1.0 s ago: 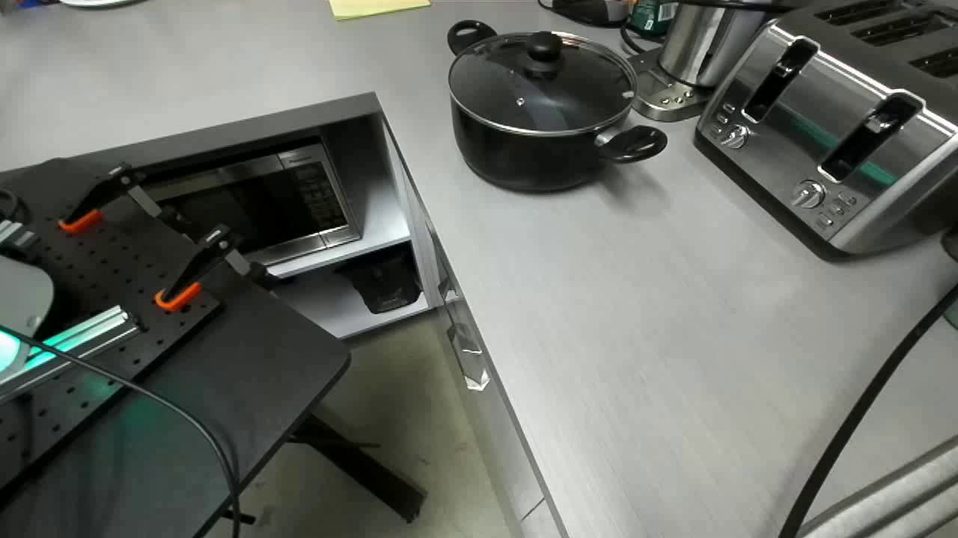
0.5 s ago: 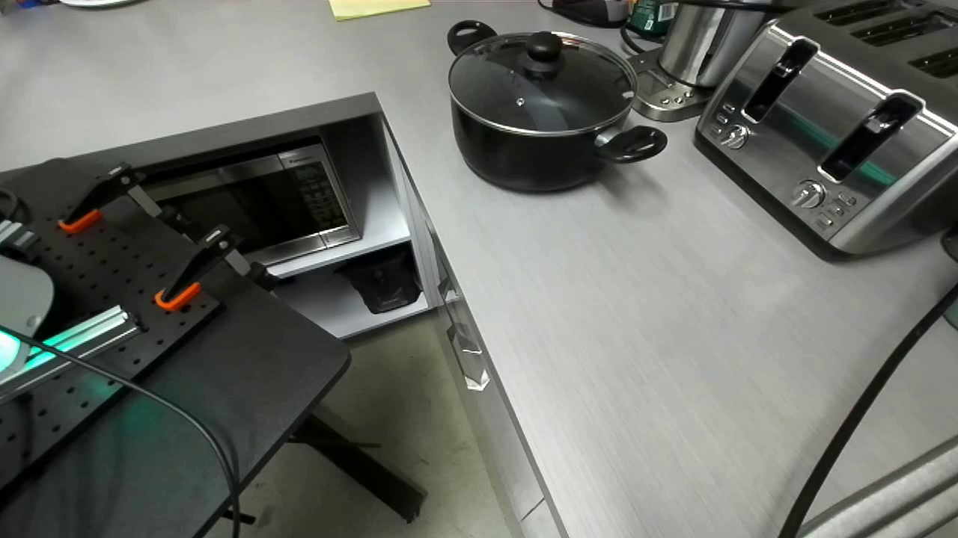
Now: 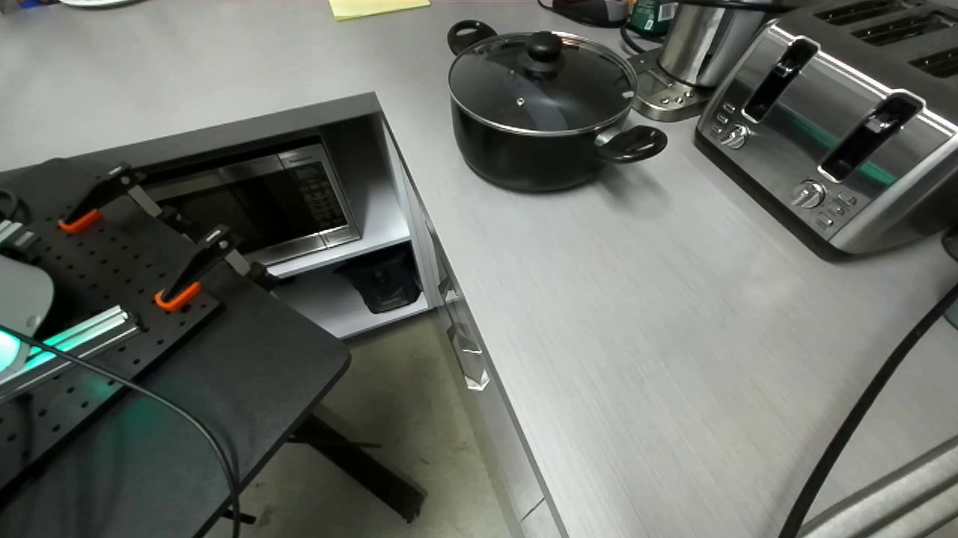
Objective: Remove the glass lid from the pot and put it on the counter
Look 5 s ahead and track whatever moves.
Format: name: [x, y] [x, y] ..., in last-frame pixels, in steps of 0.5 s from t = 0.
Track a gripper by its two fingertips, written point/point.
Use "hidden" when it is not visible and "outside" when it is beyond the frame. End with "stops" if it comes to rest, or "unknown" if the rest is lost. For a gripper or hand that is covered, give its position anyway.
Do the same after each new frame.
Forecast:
glass lid with black knob: [542, 81] [542, 81] [542, 81] [542, 81] [542, 81] [542, 81] [542, 81] [542, 80] [543, 74] [525, 25] hidden
robot gripper: outside outside outside outside [498, 12]/[536, 45] [508, 24]/[541, 56] [516, 37]/[545, 66] [526, 43]/[545, 67] [531, 41]/[546, 59] outside outside

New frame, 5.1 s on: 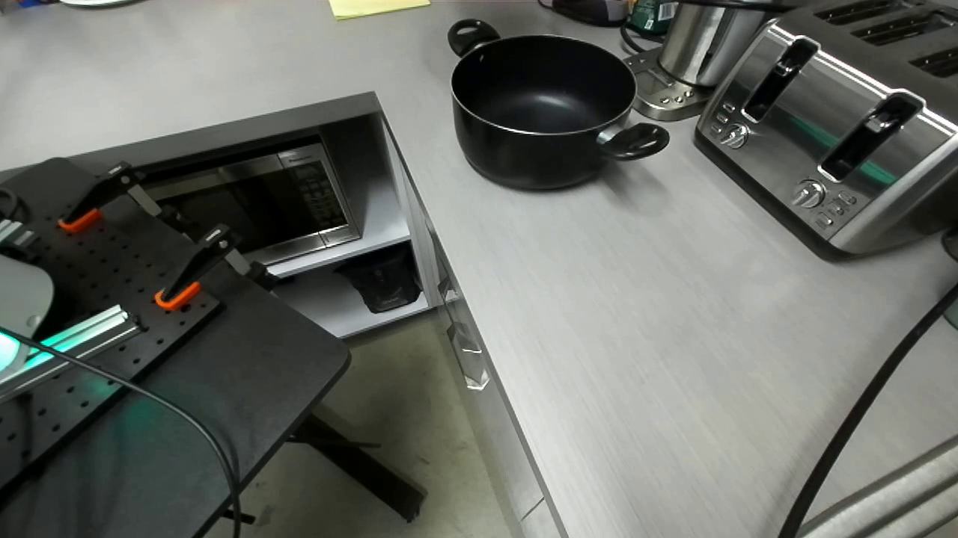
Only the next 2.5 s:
glass lid with black knob: hidden hidden hidden [412, 33] [425, 47] [434, 49]
robot gripper: outside outside outside [397, 12]/[427, 12] [408, 29]/[438, 29] [416, 31]/[446, 31]

